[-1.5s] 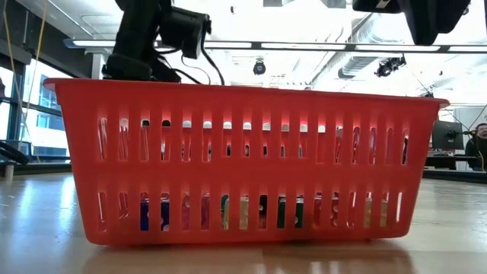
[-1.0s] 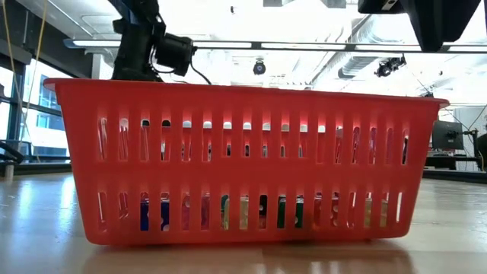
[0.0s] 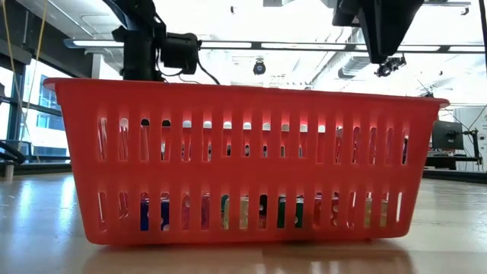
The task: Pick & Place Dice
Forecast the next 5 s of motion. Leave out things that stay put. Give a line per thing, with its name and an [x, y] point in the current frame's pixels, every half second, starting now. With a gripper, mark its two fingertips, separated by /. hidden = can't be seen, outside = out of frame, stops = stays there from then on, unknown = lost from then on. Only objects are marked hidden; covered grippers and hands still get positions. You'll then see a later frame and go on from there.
purple die: hidden hidden hidden hidden hidden hidden hidden [141, 53] [169, 26] [180, 131] [175, 214]
left gripper: [128, 169]/[157, 170] [128, 177]/[155, 178] [128, 185]/[154, 185] [131, 186]/[152, 186] [133, 186]/[151, 186] [134, 183]/[151, 183] [134, 179]/[151, 179] [127, 108]/[145, 107] [136, 58]/[165, 43] [158, 76]/[204, 55] [167, 82]/[225, 62]
right gripper: [377, 64]/[390, 56] [370, 67]/[384, 59] [364, 70]/[377, 63] [363, 71]/[376, 65] [364, 72]/[377, 65] [366, 71]/[380, 64] [369, 70]/[382, 64] [380, 64]/[394, 57] [379, 44]/[392, 36] [379, 14]/[408, 20] [393, 1]/[427, 18]

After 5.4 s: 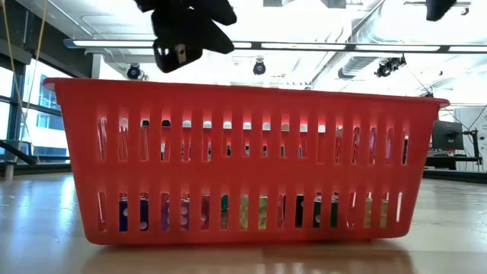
left gripper: [167, 72]/[232, 50] [161, 69]/[203, 47] [155, 66]/[174, 44] [139, 68]/[147, 45] [129, 74]/[140, 47] [131, 75]/[140, 47] [127, 76]/[137, 49] [116, 76]/[128, 49] [99, 68]/[114, 44] [96, 58]/[88, 40] [92, 48]/[66, 37]
right gripper: [407, 0]/[432, 21] [403, 48]/[431, 62] [398, 97]/[430, 103] [392, 145]/[428, 147] [388, 180]/[419, 181] [389, 191]/[411, 192] [389, 191]/[407, 192] [389, 190]/[406, 191] outside outside [287, 15]/[300, 39]

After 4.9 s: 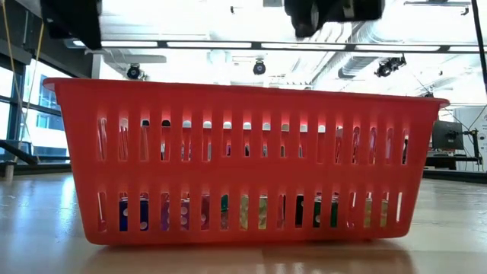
black die: [305, 18] [272, 8] [244, 5] [238, 21] [237, 18] [242, 17] [247, 23] [251, 29] [254, 27] [257, 25] [250, 62]
left gripper: [96, 49]/[65, 38] [76, 41]/[71, 31] [59, 29]/[74, 21] [53, 5]/[67, 0] outside outside [145, 37]/[171, 4] [153, 49]/[193, 13] [158, 52]/[217, 18] [164, 55]/[242, 23] [158, 57]/[238, 32]
right gripper: [293, 17]/[303, 37] [262, 8]/[287, 49] [233, 5]/[273, 64] [217, 19]/[266, 84] [214, 14]/[263, 83] [220, 13]/[263, 81] [226, 20]/[264, 83] [232, 27]/[265, 85] [235, 25]/[266, 84] [238, 23]/[267, 83] [242, 27]/[269, 84]

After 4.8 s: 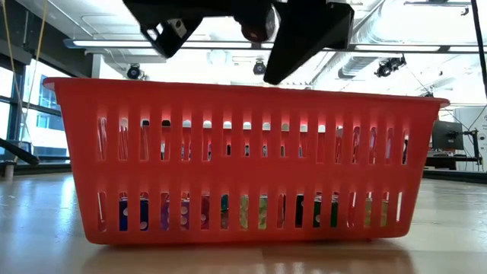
black die: [259, 24] [237, 118] [215, 212] stops
left gripper: [167, 57]/[257, 27] [144, 56]/[209, 40] [120, 55]/[161, 53] [93, 76]/[107, 42] [99, 152]/[123, 155] [108, 169]/[134, 171] [118, 186]/[145, 186] [121, 187]/[142, 187] [123, 187]/[142, 187] [125, 173]/[143, 173] [129, 140]/[151, 137]
right gripper: [240, 21]/[268, 83] [245, 36]/[271, 86] [250, 51]/[274, 89] [269, 24]/[291, 56] [291, 35]/[314, 59] [302, 45]/[324, 62] [314, 54]/[335, 66] [316, 55]/[336, 66] [318, 52]/[338, 65] [327, 45]/[348, 60] [341, 36]/[364, 53]

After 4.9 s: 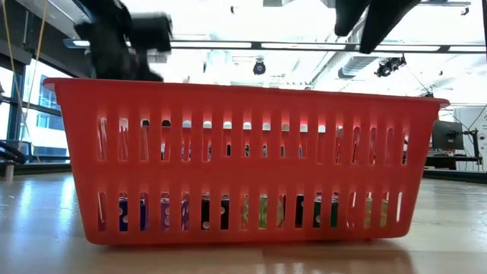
purple die: [173, 214] [173, 214] [173, 214] [164, 214] [157, 214] stops
pink die: hidden hidden [172, 75] [177, 152] [181, 210] stops
left gripper: [126, 145]/[145, 145] [140, 122]/[178, 105] [155, 99]/[212, 66] [191, 85]/[222, 56] [200, 103]/[216, 84] [168, 151]/[199, 142] [157, 172]/[188, 167] [159, 180]/[188, 175] [164, 184]/[191, 182] [167, 186]/[192, 185] [172, 188]/[192, 187]
right gripper: [341, 36]/[364, 53] outside outside outside outside [344, 5]/[371, 23] [330, 16]/[359, 35] [320, 29]/[351, 43] [311, 35]/[344, 47] [301, 40]/[335, 51] [298, 43]/[331, 53]

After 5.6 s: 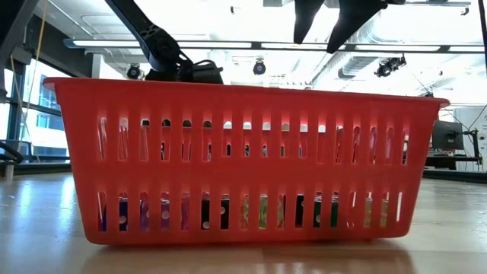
red die: hidden hidden hidden hidden hidden hidden hidden hidden [183, 57] [191, 39] [199, 21]
left gripper: [177, 187]/[194, 186] [177, 186]/[194, 186] [183, 141]/[201, 137] [145, 42]/[165, 30] [142, 46]/[172, 29] [154, 60]/[190, 32] [158, 65]/[194, 47] [160, 70]/[196, 66] [162, 69]/[197, 76] [165, 60]/[197, 71] [167, 50]/[198, 67]
right gripper: [297, 43]/[330, 53] [310, 42]/[339, 51] [314, 32]/[342, 45] [300, 31]/[324, 39] [296, 19]/[319, 32] [296, 3]/[316, 9] outside outside outside outside [227, 80]/[255, 70]

